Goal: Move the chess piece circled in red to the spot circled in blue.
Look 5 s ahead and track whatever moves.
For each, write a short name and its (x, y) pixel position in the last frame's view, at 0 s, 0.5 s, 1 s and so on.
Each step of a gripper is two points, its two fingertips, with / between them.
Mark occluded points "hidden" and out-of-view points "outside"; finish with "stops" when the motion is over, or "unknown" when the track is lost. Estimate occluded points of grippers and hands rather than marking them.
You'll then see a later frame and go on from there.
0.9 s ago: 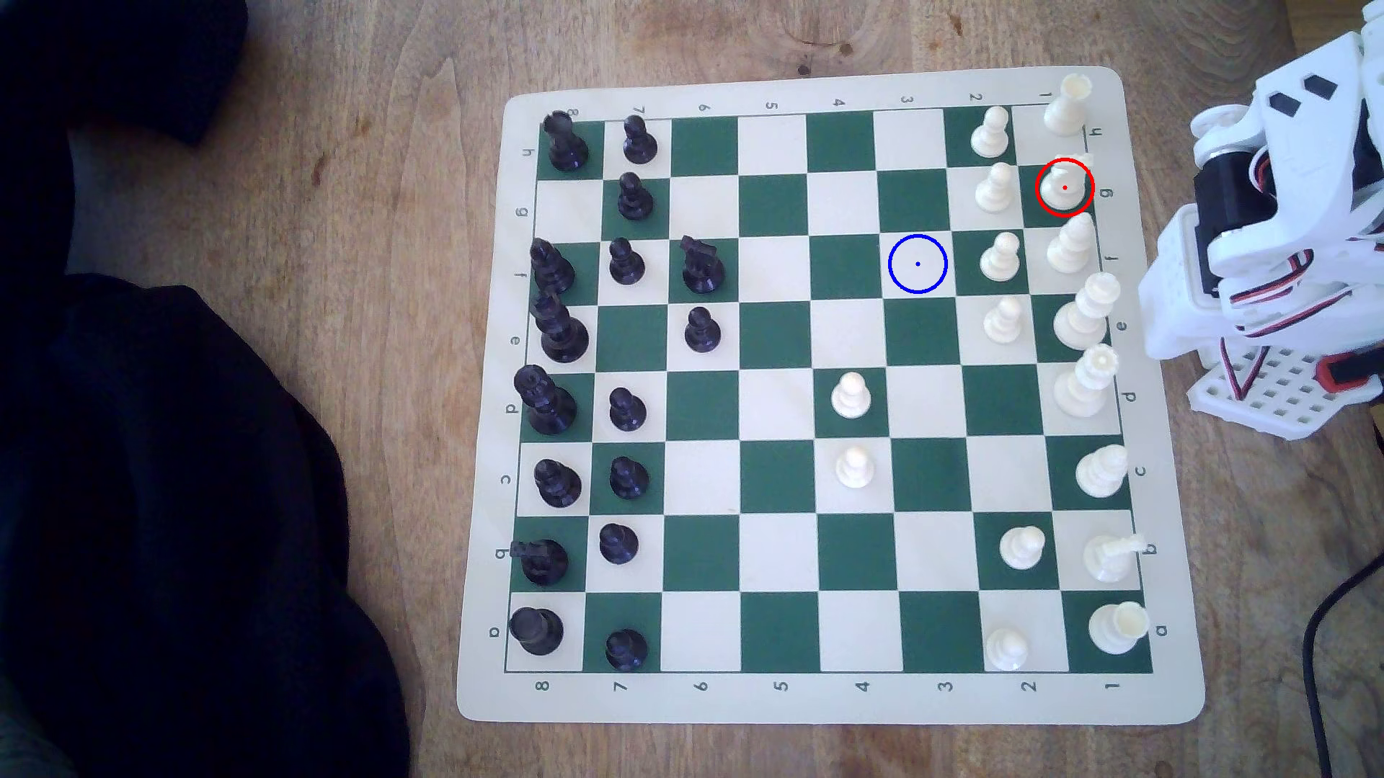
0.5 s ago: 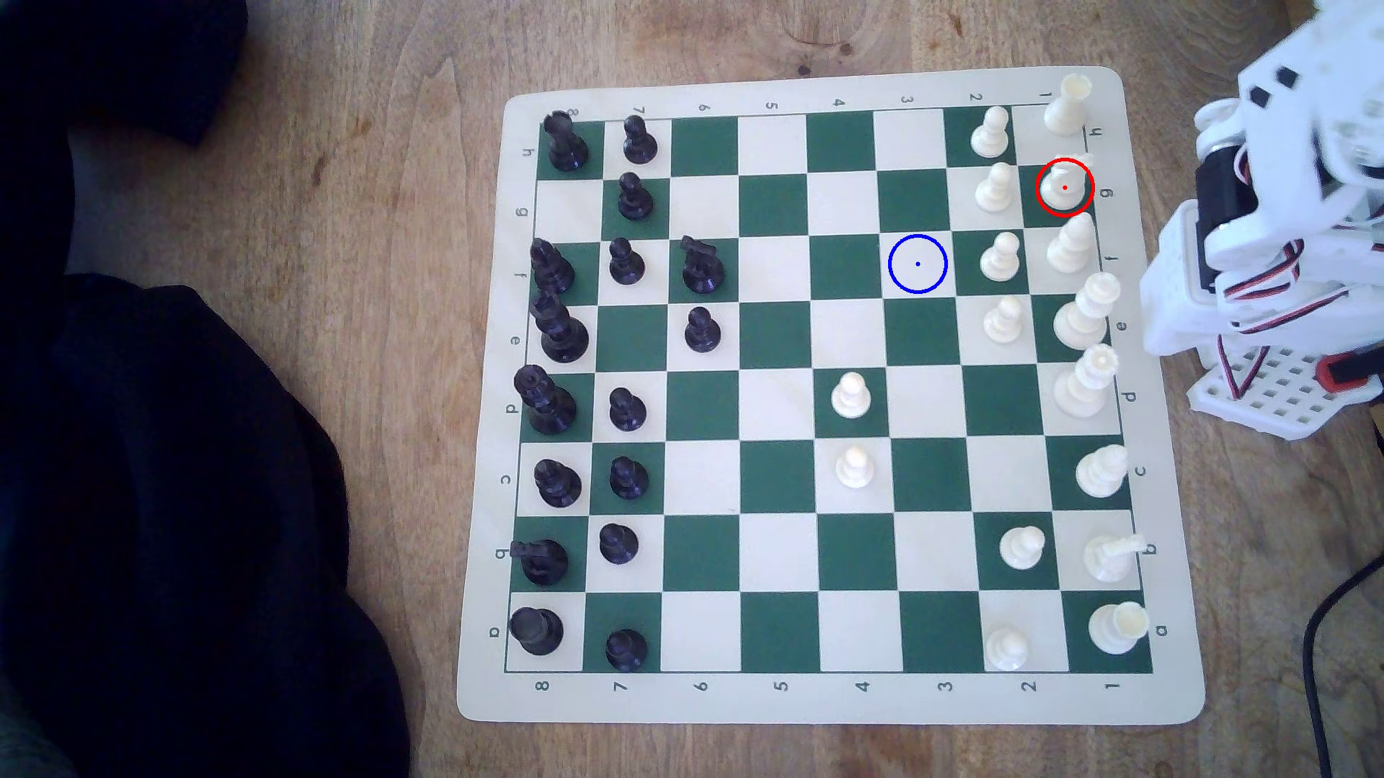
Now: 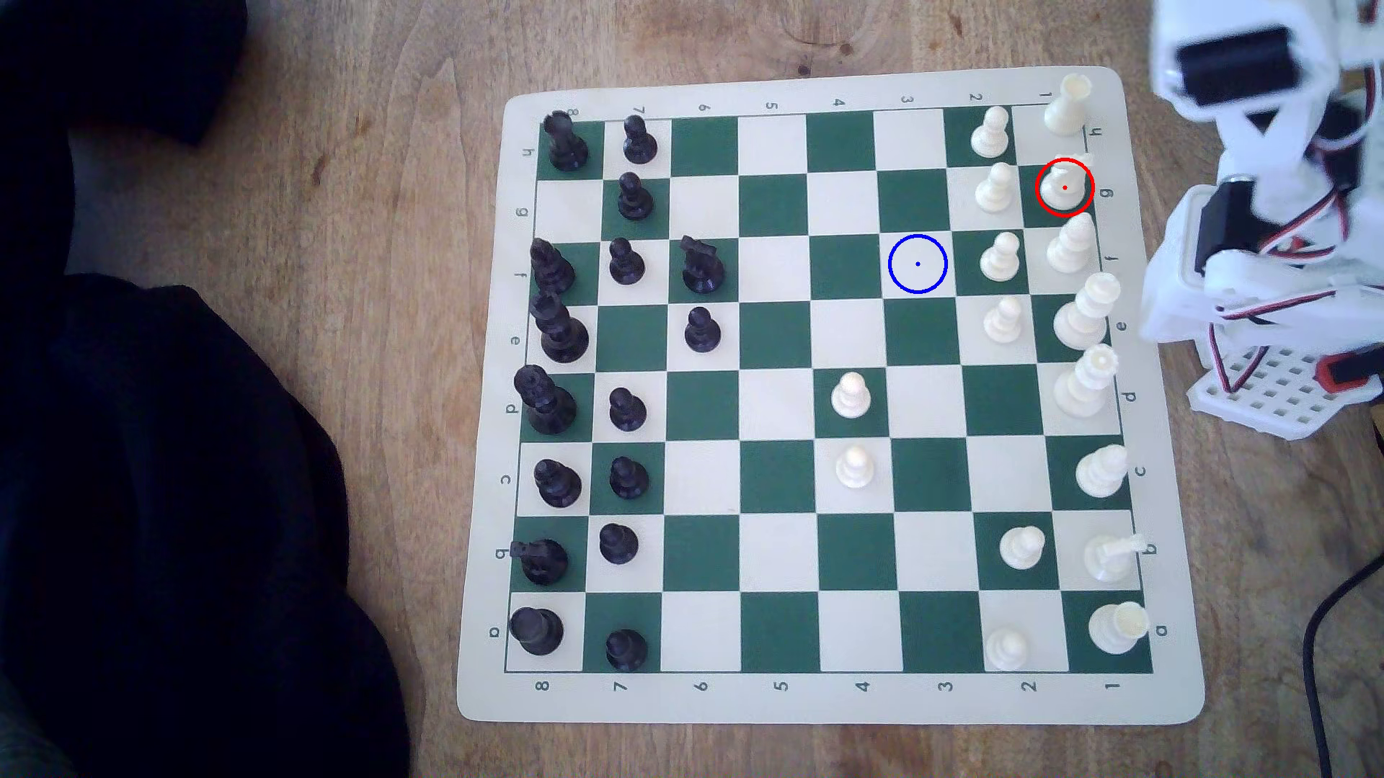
white knight chess piece: (1064, 184) (1064, 184) (1064, 184) (1064, 184) (1064, 184) (1064, 184) (1064, 184) (1064, 185) (1065, 181) (1059, 144) (1011, 175)
gripper: outside outside (1051, 110)/(1058, 88) (1082, 160)/(1085, 126) (1085, 154)/(1087, 123) (1067, 156)/(1067, 134) (1062, 173)/(1062, 151) (1060, 179)/(1060, 163) (1068, 189)/(1068, 183) (1077, 149)/(1077, 143) (999, 196)/(998, 190)

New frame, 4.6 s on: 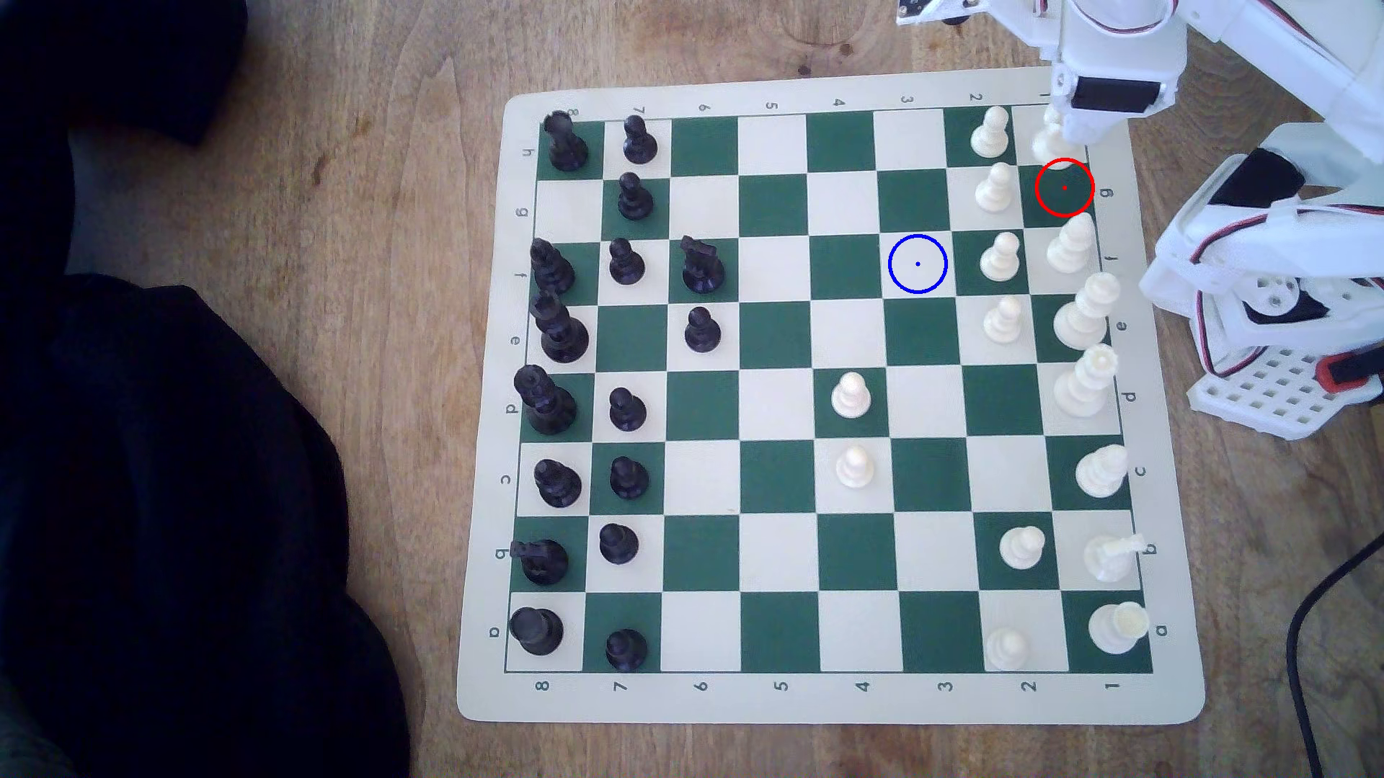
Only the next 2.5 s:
white knight chess piece: (1058, 136) (1000, 185) (942, 233) (919, 260) stops
gripper: (1068, 143)/(1068, 137) (980, 209)/(979, 202) (919, 259)/(918, 252) (916, 278)/(916, 271) (916, 278)/(916, 272) (917, 277)/(916, 260)

